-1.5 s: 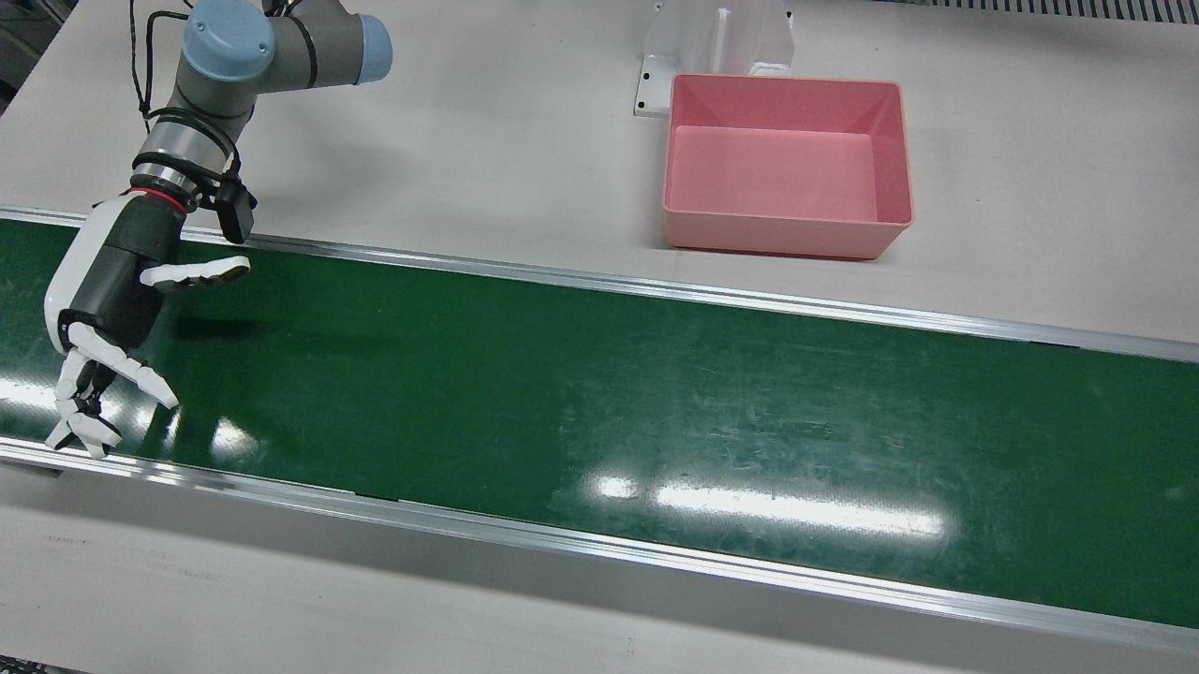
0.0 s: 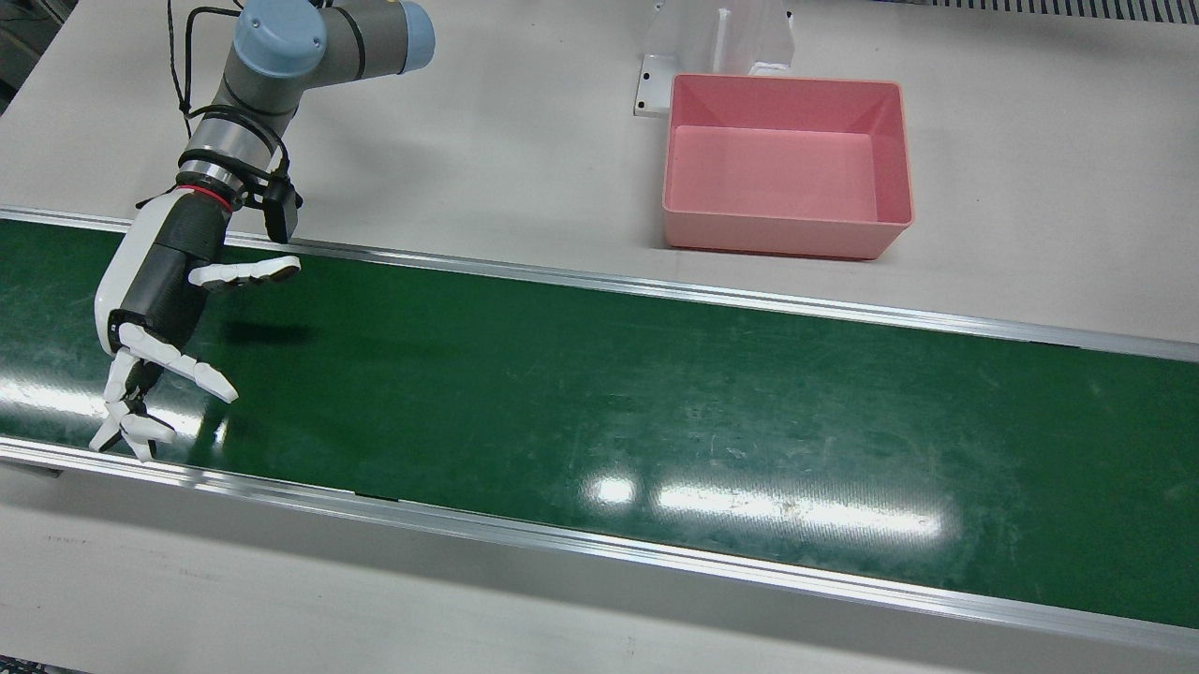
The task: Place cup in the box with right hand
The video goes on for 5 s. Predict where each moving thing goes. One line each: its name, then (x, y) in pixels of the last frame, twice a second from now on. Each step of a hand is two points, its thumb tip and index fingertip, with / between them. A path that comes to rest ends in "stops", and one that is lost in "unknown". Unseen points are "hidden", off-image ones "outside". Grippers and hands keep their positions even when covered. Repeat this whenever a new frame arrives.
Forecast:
light blue plastic cup: hidden hidden hidden (1131, 506) (1051, 493) (971, 481) (895, 469) (822, 457) (747, 447) (671, 436) (599, 426)
white and black robot hand: (298, 264)/(234, 397) (252, 263)/(184, 401) (207, 263)/(134, 405) (174, 263)/(98, 409) (175, 268)/(102, 412) (176, 273)/(105, 414) (185, 279)/(119, 415) (193, 288)/(132, 414) (187, 297)/(128, 415) (182, 307)/(125, 415) (186, 309)/(128, 419)

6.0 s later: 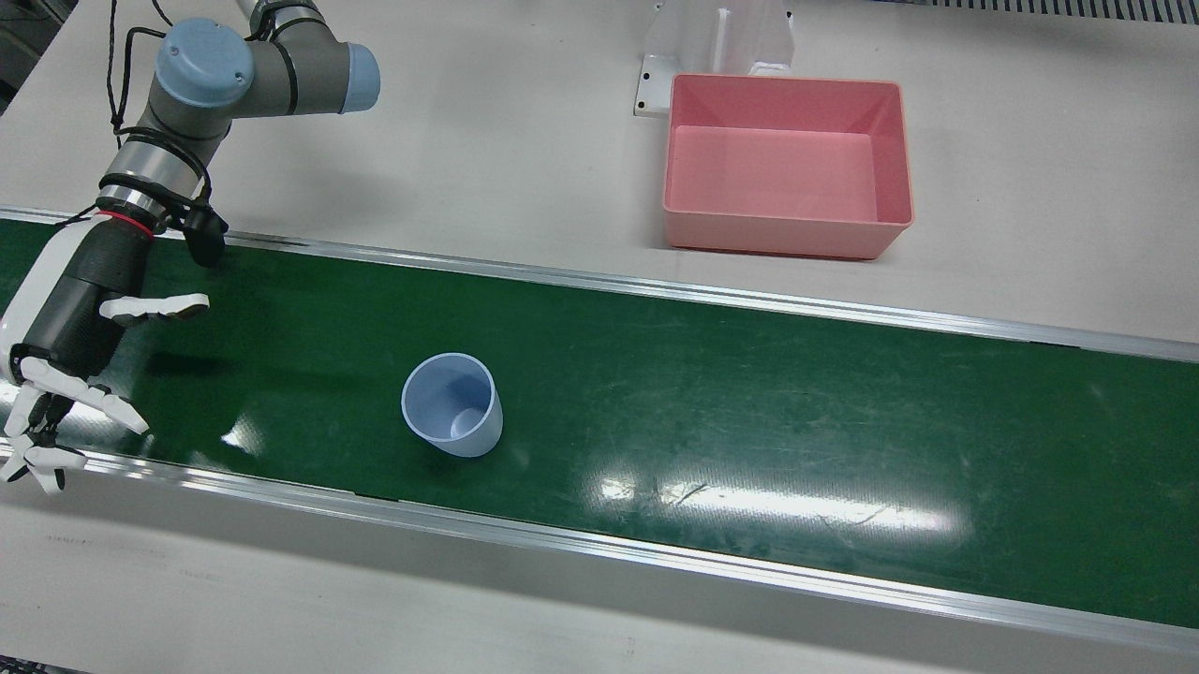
light blue plastic cup: (452, 404) (381, 395) (311, 385) (248, 377) (206, 372) (164, 367) (186, 328) (345, 220) (505, 111) (634, 48) (710, 66)
white and black robot hand: (206, 301)/(144, 429) (216, 306)/(151, 431) (225, 311)/(158, 433) (228, 314)/(156, 433) (211, 314)/(134, 427) (195, 313)/(111, 421) (231, 279)/(153, 377) (378, 173)/(331, 250) (526, 68)/(509, 123) (648, 2)/(653, 52) (726, 6)/(733, 84)

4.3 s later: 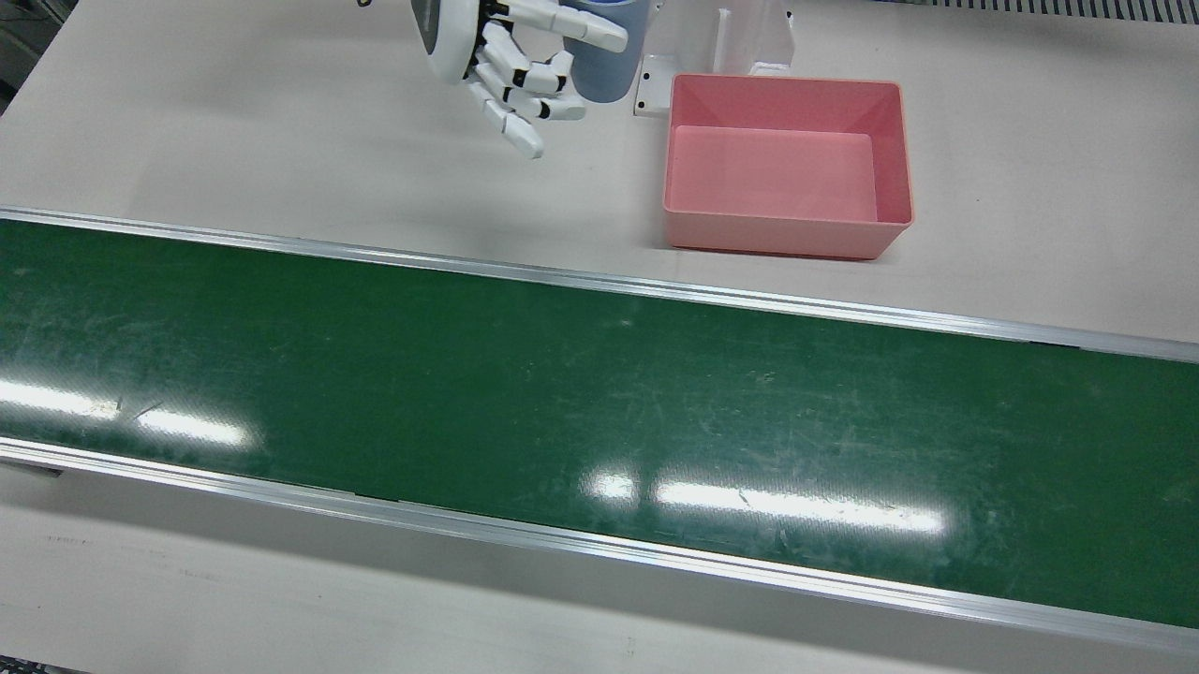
light blue plastic cup: (607, 41) (683, 60) (734, 80) (721, 105) (707, 131) (700, 142) stops
white and black robot hand: (620, 0)/(624, 41) (698, 4)/(704, 73) (747, 7)/(756, 90) (719, 4)/(732, 70) (691, 1)/(708, 50) (592, 0)/(606, 19) outside outside outside outside outside

